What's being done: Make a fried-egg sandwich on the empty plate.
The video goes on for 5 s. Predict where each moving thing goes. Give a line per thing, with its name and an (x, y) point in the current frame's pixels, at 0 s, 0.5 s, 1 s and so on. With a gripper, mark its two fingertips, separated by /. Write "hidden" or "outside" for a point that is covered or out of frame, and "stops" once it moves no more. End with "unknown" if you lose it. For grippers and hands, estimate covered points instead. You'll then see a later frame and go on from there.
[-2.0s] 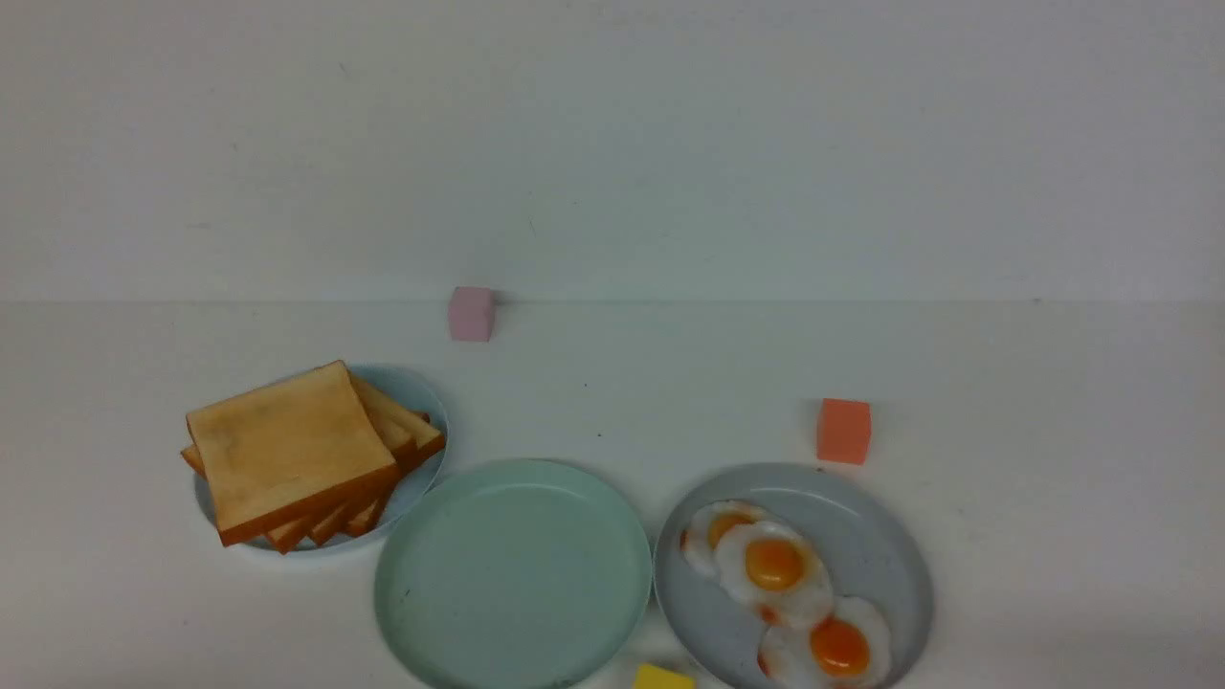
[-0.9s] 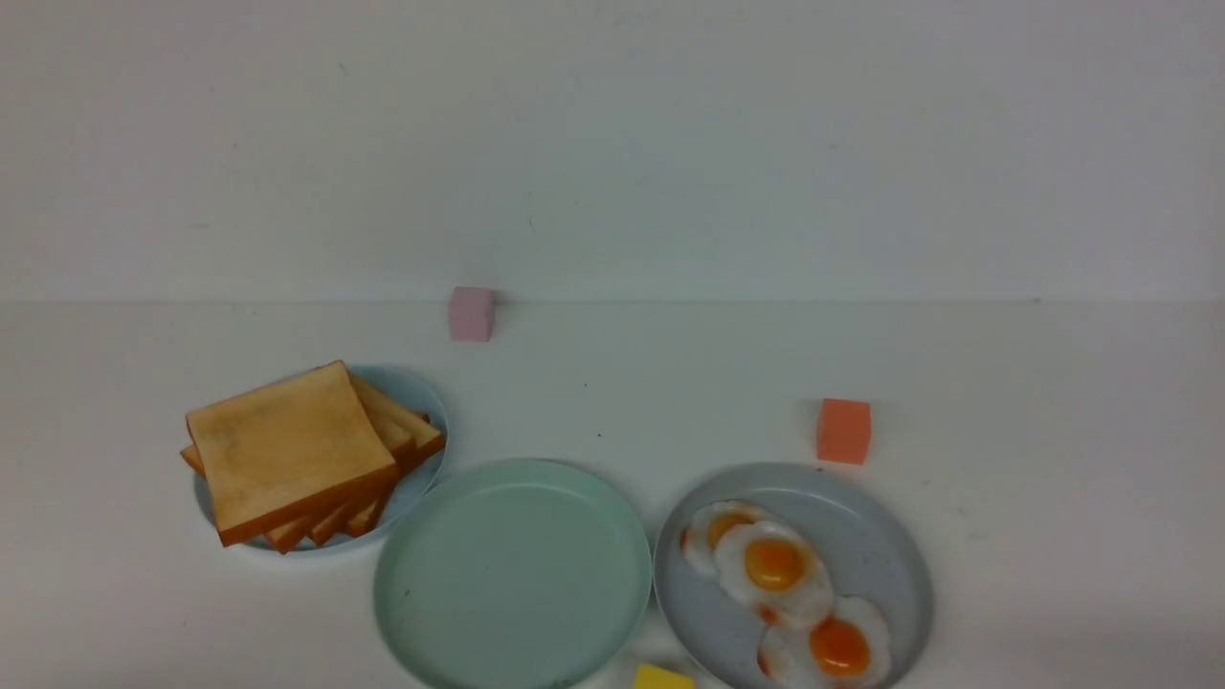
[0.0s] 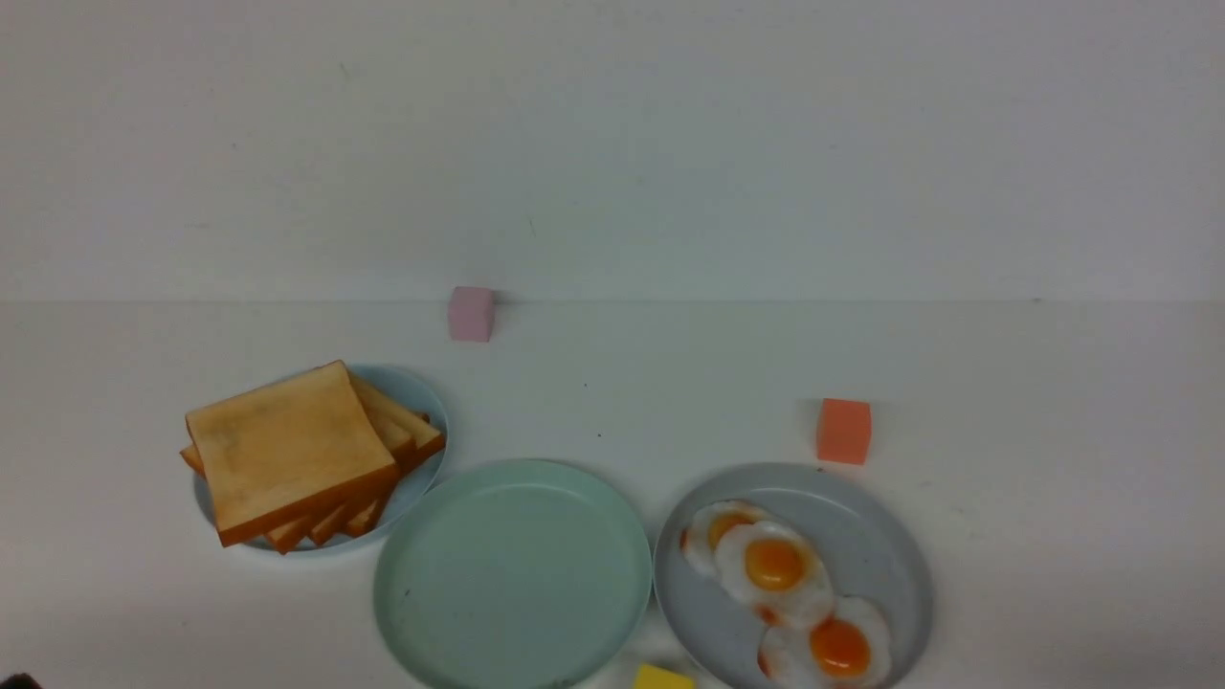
toast slice: (289, 450) (289, 450) (289, 450) (289, 450) (289, 450) (289, 450) (290, 451) (315, 447) (426, 431) (512, 543) (508, 566)
robot's left gripper: outside outside outside outside (139, 459)/(183, 437) (173, 459)/(220, 427) (208, 499)/(257, 461) (222, 480)/(235, 471) (374, 458)/(386, 454) (433, 548)/(452, 542) (372, 498)/(451, 491)
robot's right gripper: outside outside outside outside (1056, 423)/(1099, 431) (1012, 440)/(1053, 443) (1012, 439)/(1053, 443) (1014, 454)/(1055, 457) (1014, 454)/(1055, 457) (990, 470)/(1030, 474) (894, 505)/(944, 498)

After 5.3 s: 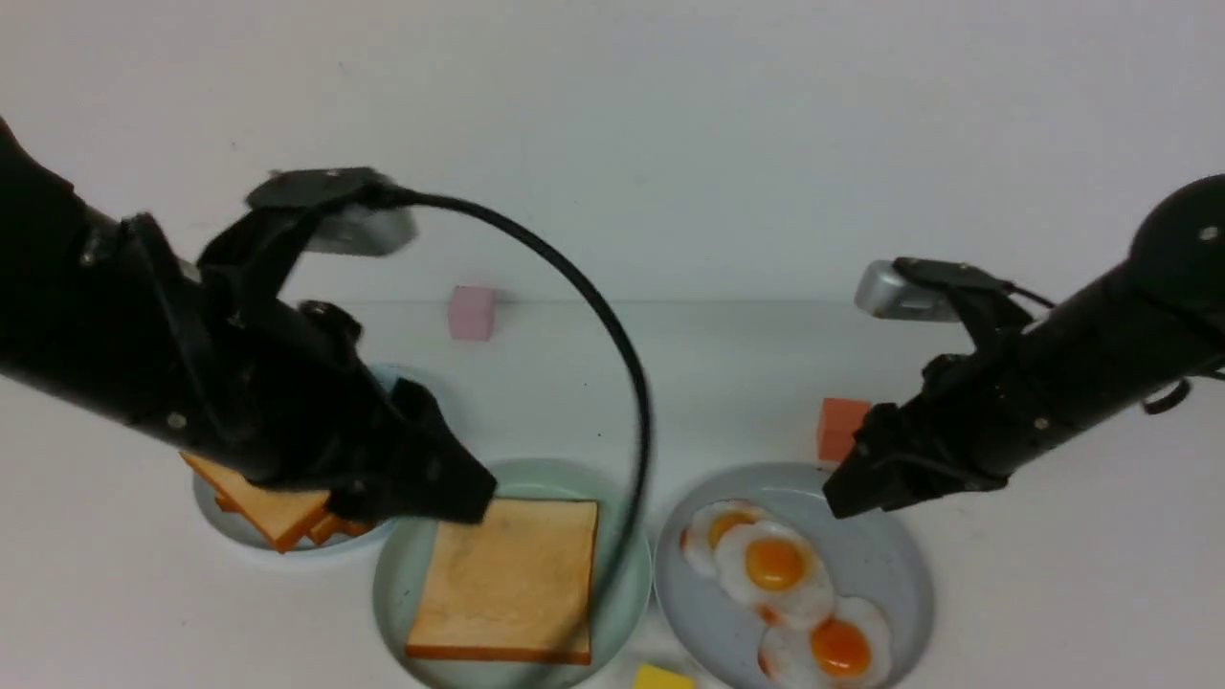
toast slice: (300, 455) hidden hidden (300, 455) (300, 455) (300, 455) (300, 455) (300, 455) (300, 455) (317, 460) (387, 465)
fried egg: (773, 572) (773, 572) (755, 545) (710, 478) (620, 512) (529, 546) (511, 553) stops
robot's left gripper: (438, 482)/(484, 501) (571, 614)/(571, 614) (549, 606)/(549, 606) (371, 647)/(371, 647) outside (257, 680)/(257, 680) (231, 523)/(231, 523) (183, 485)/(190, 478) (206, 517)/(242, 469) (255, 481)/(272, 456) (256, 449)/(265, 440)
robot's right gripper: (831, 504)/(873, 497) (796, 542)/(830, 544) (794, 556)/(799, 557) (742, 458)/(747, 458) (545, 520)/(550, 518) (523, 500)/(565, 489) (713, 368)/(795, 335) (706, 454)/(783, 399) (685, 521)/(756, 454) (682, 528)/(753, 462) (687, 550)/(757, 481)

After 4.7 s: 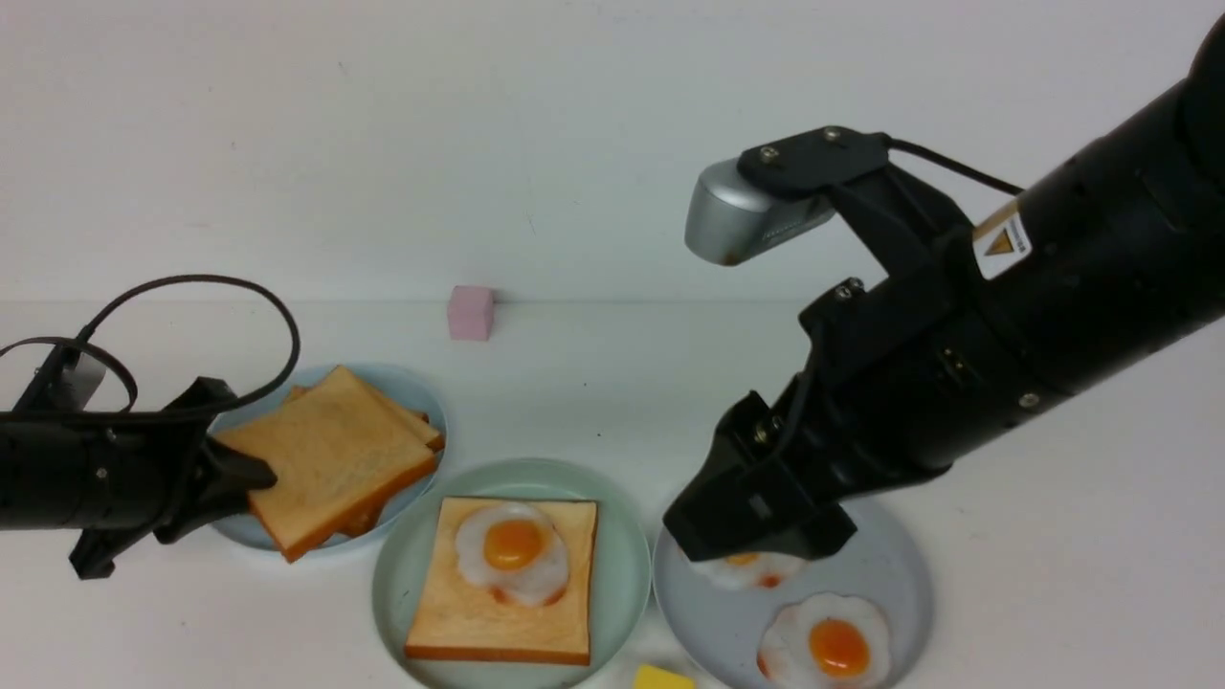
toast slice: (324, 461) (429, 467) (505, 559) (517, 560) stops
robot's left gripper: (258, 490)/(269, 475) (359, 467)/(368, 460) (437, 552)/(447, 547) (420, 574)/(467, 550) (335, 524)/(404, 499) (204, 686)/(204, 686) outside outside outside outside outside
robot's right gripper: (683, 534)/(753, 468) (689, 555)/(758, 486) (692, 563)/(761, 493) (692, 561)/(758, 494) (856, 511)/(856, 511) (1088, 555)/(1088, 555) (1164, 655)/(1165, 654) (1161, 660)/(1163, 658) stops

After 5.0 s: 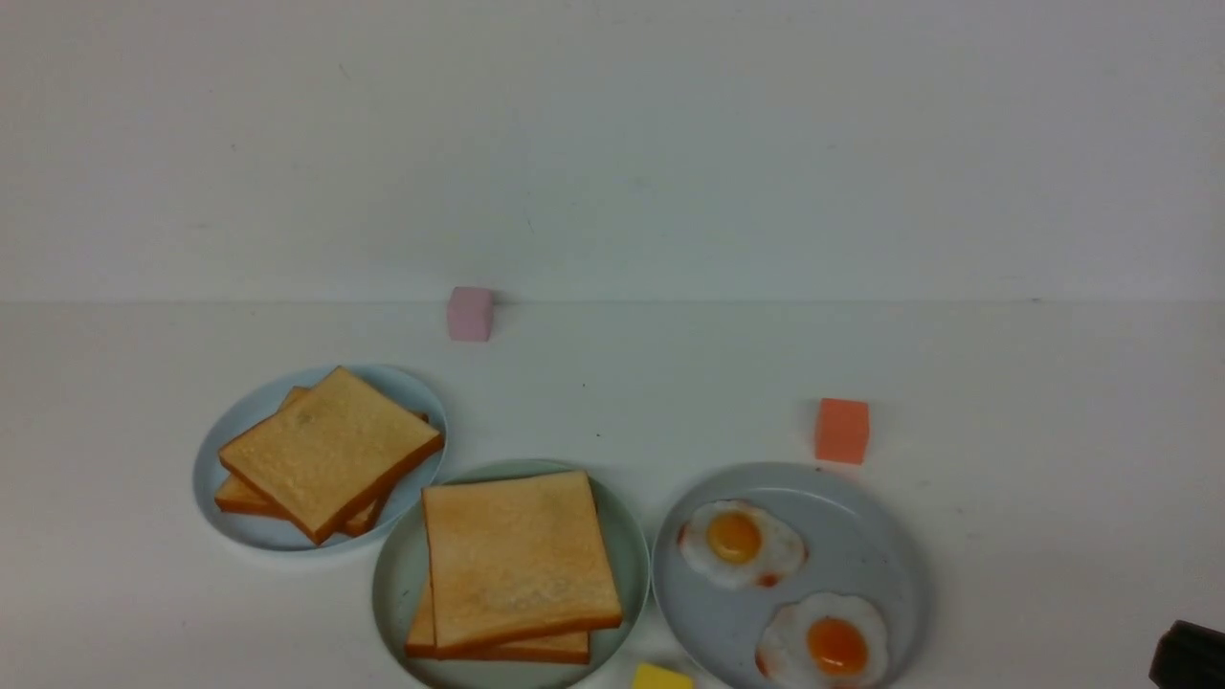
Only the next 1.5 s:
robot's right gripper: (1158, 665)/(1166, 657) outside outside outside

